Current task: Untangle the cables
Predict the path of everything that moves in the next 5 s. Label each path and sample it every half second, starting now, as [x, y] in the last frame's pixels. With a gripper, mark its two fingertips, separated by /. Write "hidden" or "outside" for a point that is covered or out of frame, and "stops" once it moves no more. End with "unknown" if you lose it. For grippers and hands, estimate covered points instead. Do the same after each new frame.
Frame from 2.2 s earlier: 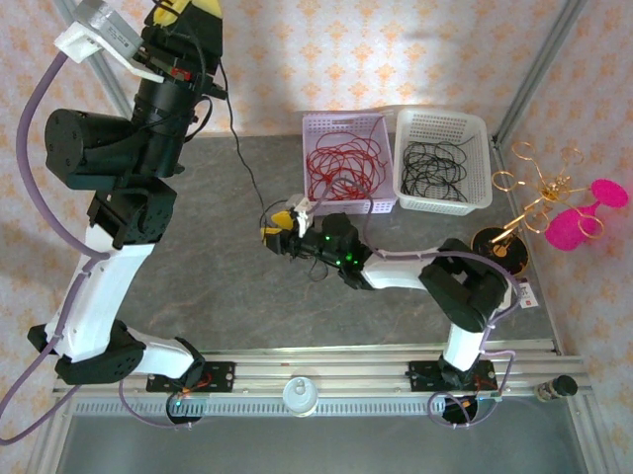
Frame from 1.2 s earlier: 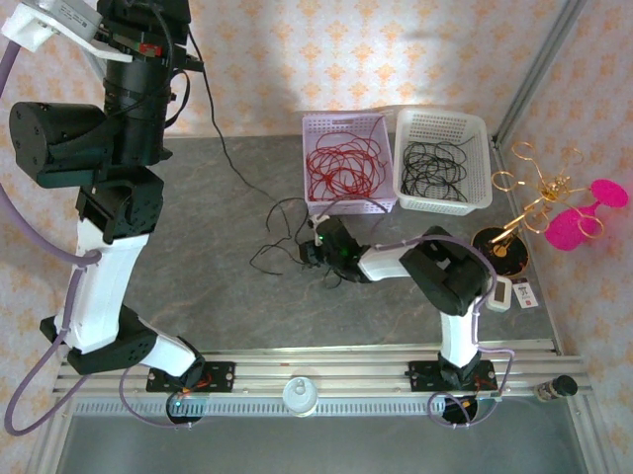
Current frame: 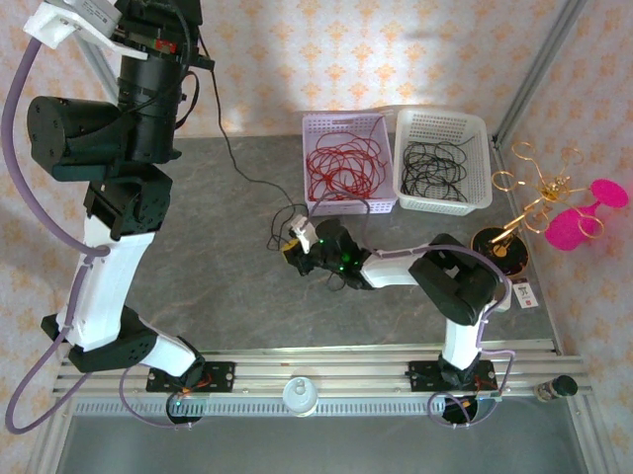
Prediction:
black cable: [226, 138] [217, 126] [178, 133] [167, 133] [214, 144] [235, 179] [260, 185] [317, 145] [391, 92] [434, 71] [432, 99]
black cable: [295, 229] [304, 236] [310, 240] stops
black cable: [334, 264] [349, 257] [358, 254] [357, 258] stops
black cable: [318, 253] [333, 252] [341, 252] [339, 256] [334, 263] stops
robot's left gripper: outside outside outside outside [175, 22]/[176, 22] [218, 51]/[218, 52] [203, 57]/[204, 57] [185, 108]/[221, 109] [206, 175]/[238, 175] [219, 191]/[247, 191] [224, 197]/[252, 195]
robot's right gripper: [284, 250]/[285, 248] [334, 255]/[334, 255] [359, 254]/[359, 254] [337, 231]/[351, 225] [297, 192]/[310, 171] [228, 201]/[233, 173] [235, 188]/[235, 187] [313, 82]/[313, 82] [429, 38]/[429, 38] [485, 62]/[485, 62] [468, 99]/[468, 99]

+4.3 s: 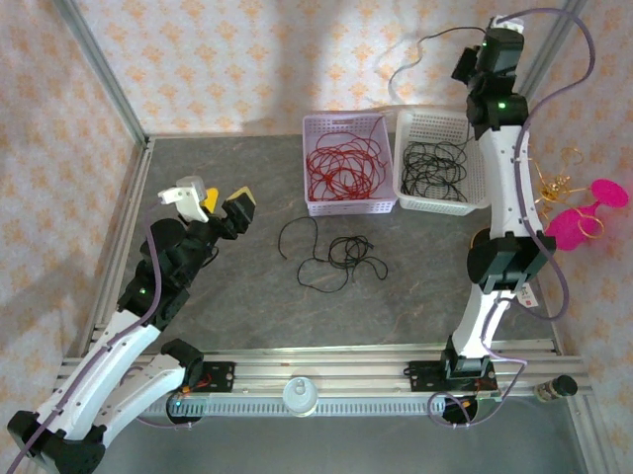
black cable: [435, 59] [433, 88] [431, 117] [418, 135] [423, 141] [430, 145] stops
robot's left gripper: [217, 189]/[246, 189] [224, 195]/[251, 194] [226, 197]/[254, 196] [229, 198]/[256, 196] [231, 201]/[258, 200] [232, 202]/[258, 200] [233, 202]/[259, 200] [235, 210]/[261, 208] [242, 234]/[265, 230] [235, 247]/[258, 240] [229, 249]/[251, 241]
robot's right gripper: [479, 52]/[479, 52] [473, 86]/[473, 86] [461, 122]/[461, 122] [431, 155]/[431, 155] [435, 171]/[437, 171] [433, 171]/[450, 174] [434, 146]/[456, 147] [394, 150]/[415, 151] [335, 239]/[349, 236] [286, 256]/[297, 250] [277, 256]/[282, 252]

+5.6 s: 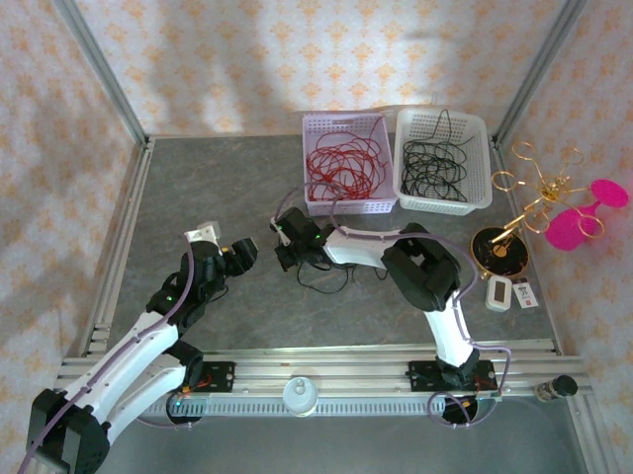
black cable: [310, 240] [313, 227] [310, 218] [311, 210] [310, 198] [305, 192] [300, 188] [300, 179] [298, 180] [296, 177] [294, 172]
black cable: [359, 260] [359, 260] [356, 260] [354, 259] [350, 258] [341, 259] [332, 261] stops
black cable: [333, 265] [331, 265] [328, 265] [325, 265] [322, 265] [314, 271] [305, 278] stops
robot's left gripper: [227, 249]/[249, 242] [253, 239]/[272, 241] [286, 226]/[307, 237] [305, 209]/[323, 218] [315, 208]/[315, 208] [306, 198]/[306, 198] [290, 180]/[290, 180] [287, 172]/[287, 172] [284, 174]/[284, 174] [284, 173]/[284, 173] [279, 160]/[279, 160]
robot's right gripper: [283, 254]/[283, 254] [288, 204]/[288, 204] [292, 188]/[292, 188] [296, 180]/[296, 180] [312, 151]/[313, 151] [372, 115]/[388, 123] [386, 201]/[404, 202] [338, 246]/[349, 234] [307, 238]/[317, 214] [292, 232]/[296, 219] [295, 244]/[295, 244]

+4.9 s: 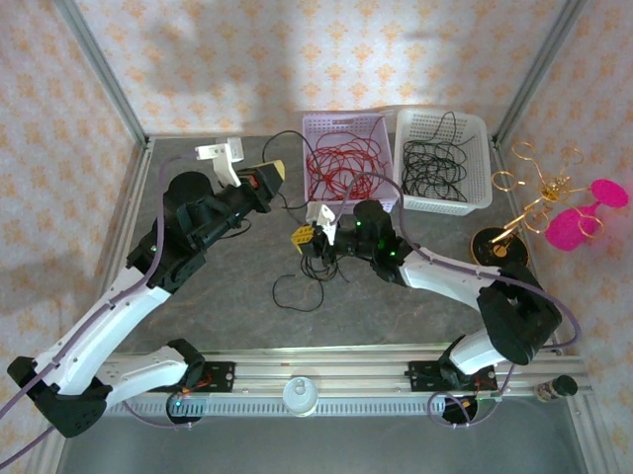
black cable: [294, 174] [296, 167] [296, 169] [298, 179] [360, 151] [423, 123] [437, 153] [437, 166] stops
robot's left gripper: [280, 163]/[280, 163] [282, 157]/[282, 157] [283, 160]/[283, 160] [287, 173]/[287, 173] [275, 188]/[293, 188] [266, 205]/[285, 206] [266, 215]/[284, 215] [268, 220]/[286, 220] [271, 223]/[289, 223] [269, 234]/[288, 233] [266, 249]/[285, 247]
robot's right gripper: [293, 240]/[293, 238] [308, 248]/[314, 239] [311, 179]/[326, 169] [309, 152]/[309, 152] [367, 118]/[367, 118] [451, 102]/[452, 102] [448, 149]/[448, 149] [431, 168]/[444, 170] [430, 152]/[448, 157] [381, 204]/[400, 205] [362, 250]/[379, 250]

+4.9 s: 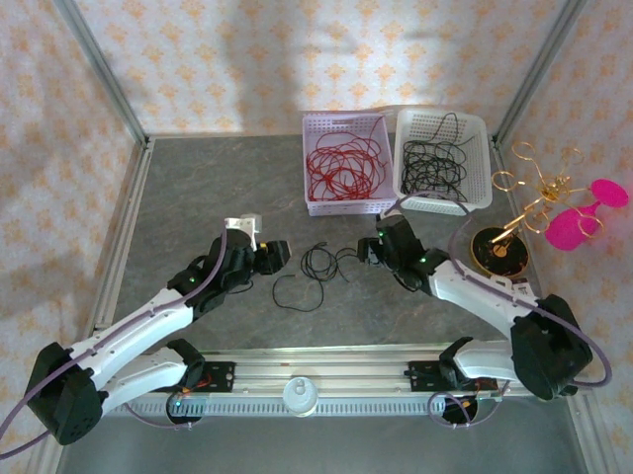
black cable: [332, 261] [332, 261] [332, 261] [331, 254] [330, 248] [330, 242] [331, 236] [335, 207] [351, 182] [366, 164] [386, 157]
black cable: [305, 278] [305, 278] [305, 278] [305, 278] [305, 278] [307, 278] [309, 276] [310, 263] [315, 248] [305, 253] [286, 263]
robot's left gripper: [267, 246]/[286, 244] [263, 255]/[282, 253] [264, 259]/[282, 257] [263, 259]/[282, 257] [283, 246]/[301, 249] [315, 230]/[331, 242] [328, 215]/[344, 230] [328, 221]/[340, 228] [326, 235]/[326, 235] [305, 241]/[305, 241] [282, 254]/[296, 256]
robot's right gripper: [364, 245]/[382, 245] [355, 257]/[371, 259] [340, 274]/[354, 273] [347, 276]/[347, 276] [338, 239]/[338, 239] [335, 222]/[335, 222] [332, 214]/[332, 214] [344, 167]/[344, 167] [359, 135]/[359, 135] [393, 107]/[393, 107] [389, 111]/[389, 111]

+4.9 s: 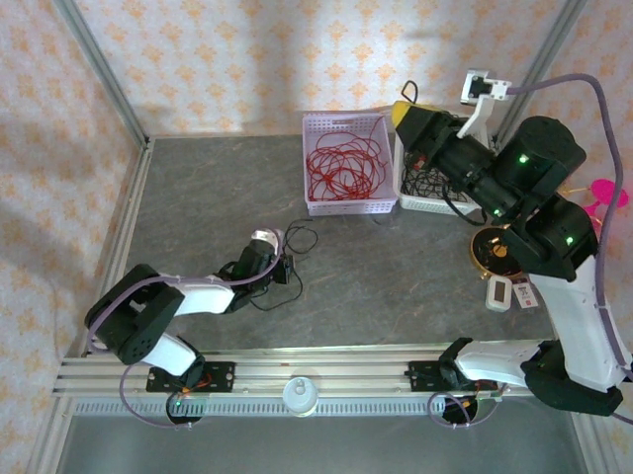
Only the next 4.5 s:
black cable: [389, 156] [376, 163] [427, 144] [427, 155] [428, 164] stops
black cable: [287, 263] [284, 263] [284, 263] [284, 263] [284, 263] [284, 263] [284, 263] [284, 263] [282, 269] [282, 249]
robot's left gripper: [286, 257]/[291, 258] [275, 237]/[295, 240] [270, 243]/[291, 247] [268, 248]/[289, 252] [269, 250]/[290, 253] [261, 262]/[280, 261] [279, 277]/[299, 283] [284, 285]/[302, 295] [297, 293]/[297, 293] [306, 256]/[307, 256]
robot's right gripper: [396, 106]/[396, 106] [390, 112]/[390, 112] [430, 110]/[430, 110] [432, 132]/[432, 132] [418, 163]/[427, 165] [407, 154]/[421, 158] [378, 239]/[390, 240] [377, 235]/[389, 235] [377, 234]/[389, 235] [356, 246]/[368, 240]

